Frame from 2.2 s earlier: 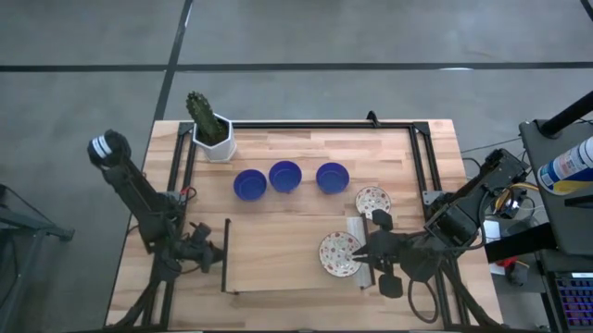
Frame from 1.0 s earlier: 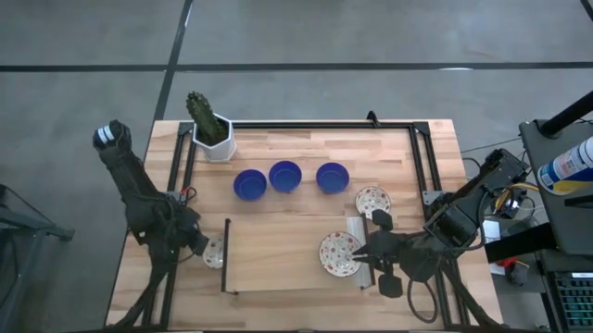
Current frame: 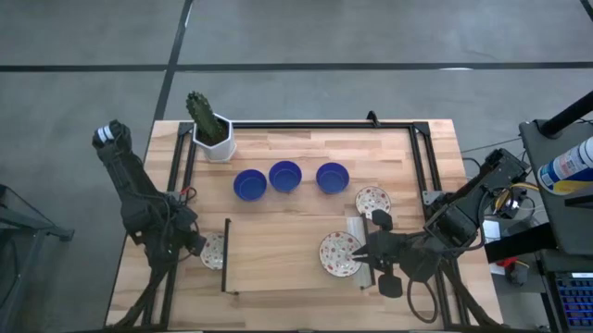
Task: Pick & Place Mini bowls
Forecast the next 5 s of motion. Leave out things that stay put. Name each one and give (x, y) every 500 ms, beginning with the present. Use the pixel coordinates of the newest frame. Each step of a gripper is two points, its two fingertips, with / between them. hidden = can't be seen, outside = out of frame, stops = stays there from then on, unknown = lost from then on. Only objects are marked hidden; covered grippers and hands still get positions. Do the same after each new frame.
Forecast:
small floral plate: (218, 251) (218, 251) (218, 251) (215, 251) (206, 254) (194, 260) (191, 260) (210, 244) (234, 240) (247, 248) (261, 256)
robot's left gripper: (202, 240)/(202, 241) (201, 239)/(204, 241) (202, 242)/(206, 244) (205, 244)/(205, 244) (198, 241)/(198, 241) (186, 250)/(186, 250) (186, 250)/(186, 250) (203, 231)/(203, 231) (229, 229)/(229, 229) (245, 234)/(245, 234) (252, 243)/(252, 243)
robot's right gripper: (353, 259)/(353, 255) (353, 259)/(353, 255) (353, 259)/(353, 256) (353, 259)/(353, 256) (353, 259)/(353, 256) (353, 259)/(353, 256) (353, 260)/(352, 256) (333, 268)/(330, 259) (304, 272)/(300, 259) (291, 272)/(284, 261) (287, 274)/(280, 264)

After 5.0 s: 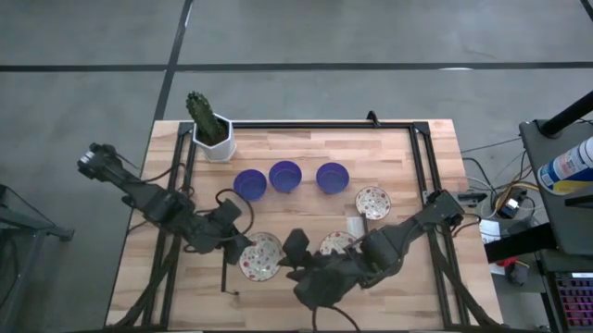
small floral plate: (261, 256) (265, 265) (267, 266) (268, 264) (270, 262) (275, 252) (291, 238) (315, 228) (336, 237) (340, 249) (340, 250)
robot's left gripper: (252, 243)/(252, 243) (257, 250)/(257, 250) (259, 251)/(259, 251) (262, 248)/(262, 248) (264, 244)/(265, 245) (264, 239)/(266, 244) (257, 229)/(258, 235) stops
robot's right gripper: (287, 274)/(280, 264) (289, 277)/(281, 267) (288, 279)/(281, 270) (285, 277)/(284, 276) (286, 274)/(286, 274) (286, 272)/(286, 272) (301, 256)/(301, 256) (321, 247)/(321, 247) (341, 258)/(341, 258) (344, 271)/(344, 271) (345, 272)/(345, 270)

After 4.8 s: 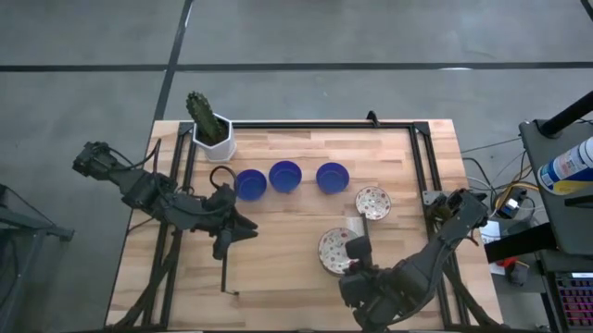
robot's left gripper: (257, 228)/(258, 234) (257, 228)/(258, 234) (257, 228)/(258, 234) (257, 228)/(258, 234) (258, 226)/(259, 232) (257, 226)/(258, 232) (251, 237)/(251, 245) (237, 241)/(233, 249) (233, 236)/(230, 244) (231, 233)/(227, 241) (229, 231)/(225, 238)
robot's right gripper: (345, 271)/(345, 271) (345, 274)/(344, 268) (345, 282)/(343, 272) (345, 284)/(343, 274) (345, 284)/(343, 275) (362, 261)/(362, 251) (385, 240)/(386, 233) (389, 229)/(390, 220) (384, 224)/(385, 215) (381, 221)/(381, 212) (379, 217)/(380, 210)

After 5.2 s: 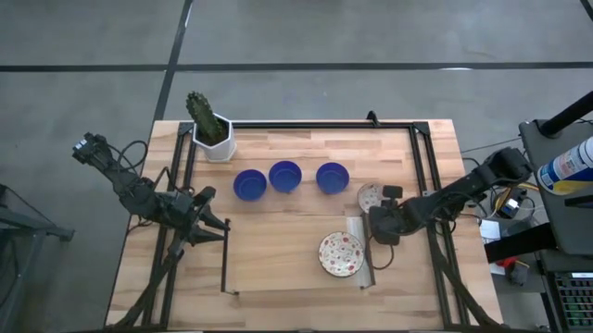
small floral plate: (374, 199) (383, 193) (386, 184) (371, 189) (349, 217) (342, 240) (341, 245) (339, 250) stops
robot's left gripper: (229, 230)/(225, 238) (229, 230)/(224, 238) (229, 231)/(225, 239) (232, 233)/(228, 241) (232, 233)/(229, 240) (234, 234)/(230, 241) (234, 234)/(230, 241) (234, 234)/(230, 241) (234, 234)/(230, 241) (234, 234)/(230, 241) (238, 224)/(236, 231)
robot's right gripper: (379, 215)/(380, 209) (379, 211)/(379, 210) (383, 203)/(383, 203) (371, 206)/(371, 206) (353, 235)/(353, 235) (350, 260)/(350, 260) (350, 268)/(350, 268) (350, 268)/(349, 266) (353, 270)/(350, 263) (353, 274)/(350, 268) (351, 245)/(351, 245)

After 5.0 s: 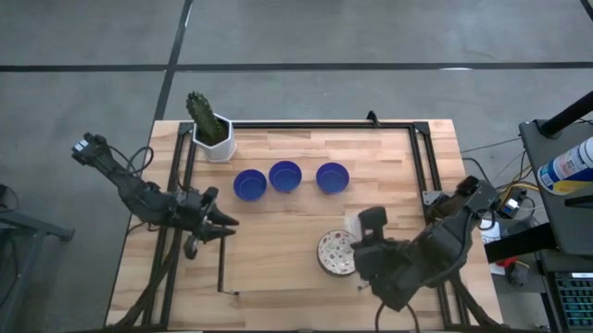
robot's left gripper: (238, 224)/(236, 231) (245, 193)/(246, 199) (256, 164)/(258, 168) (265, 155)/(268, 157) (256, 165)/(260, 169) (251, 160)/(253, 168) (248, 165)/(250, 173) (250, 166)/(251, 174) (252, 168)/(252, 169) (248, 159)/(248, 159) (250, 153)/(250, 153)
robot's right gripper: (351, 245)/(351, 245) (350, 243)/(350, 243) (362, 219)/(362, 219) (370, 208)/(370, 208) stops

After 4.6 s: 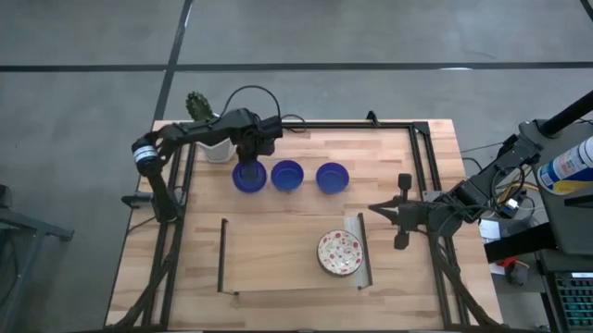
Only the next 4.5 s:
blue mini bowl: (249, 177) (253, 173) (262, 179) (268, 205) (264, 230) (257, 250) (255, 258) stops
robot's left gripper: (248, 158)/(248, 158) (250, 153)/(250, 153) (257, 161)/(257, 161) (264, 185)/(264, 185) (259, 217)/(259, 217) (254, 234)/(254, 234) (250, 237)/(250, 237) (250, 235)/(251, 237) (256, 224)/(257, 230) (286, 209)/(286, 216)
robot's right gripper: (368, 208)/(368, 208) (368, 207)/(368, 207) (368, 207)/(368, 207) (368, 208)/(368, 208) (368, 208)/(368, 208) (368, 208)/(368, 208) (368, 210)/(368, 210) (368, 210)/(368, 210) (367, 207)/(367, 207) (355, 187)/(355, 178)

